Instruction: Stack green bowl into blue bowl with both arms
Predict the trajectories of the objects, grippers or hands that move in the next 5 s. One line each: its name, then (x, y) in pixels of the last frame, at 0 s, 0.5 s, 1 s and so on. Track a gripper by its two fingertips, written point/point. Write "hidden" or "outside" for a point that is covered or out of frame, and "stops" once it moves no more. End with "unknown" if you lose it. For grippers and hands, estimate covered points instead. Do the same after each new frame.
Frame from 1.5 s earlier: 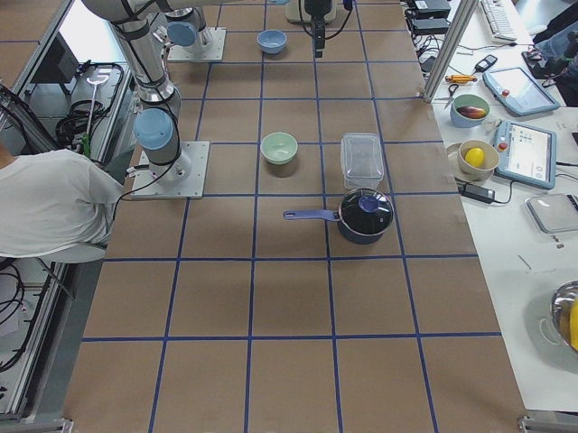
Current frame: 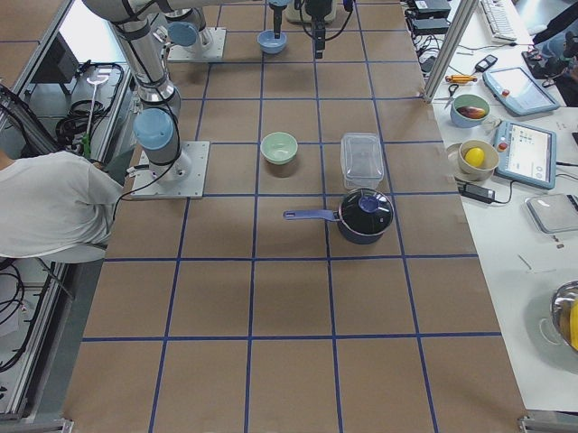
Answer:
green bowl: (279, 148) (279, 148) (279, 148) (279, 148) (279, 148) (280, 149) (280, 150) (291, 145) (306, 120) (319, 94) (327, 75)
blue bowl: (272, 41) (272, 41) (273, 39) (276, 37) (295, 46) (307, 65) (319, 83) (323, 89) stops
left gripper: (319, 59)/(319, 55) (317, 79)/(318, 76) (311, 107)/(313, 103) (301, 140)/(305, 135) (291, 158)/(293, 153) (285, 161)/(287, 156) (280, 164)/(281, 159) (289, 160)/(290, 156) (303, 135)/(304, 130) (316, 108)/(317, 103) (325, 88)/(327, 84)
right gripper: (277, 39)/(276, 34) (271, 47)/(271, 43) (270, 49)/(271, 45) (276, 46)/(275, 42) (295, 56)/(294, 51) (308, 73)/(306, 68) (321, 90)/(319, 84) (335, 77)/(333, 72) outside outside outside

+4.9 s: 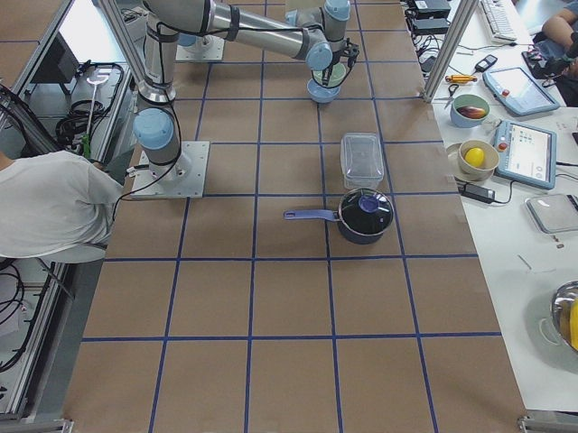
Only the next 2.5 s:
green bowl: (328, 74) (326, 79) (324, 85) stops
left gripper: (325, 88)/(327, 83) (325, 90)/(327, 85) (325, 93)/(328, 88) (323, 87)/(325, 82) (319, 77)/(322, 72) (315, 67)/(318, 62)

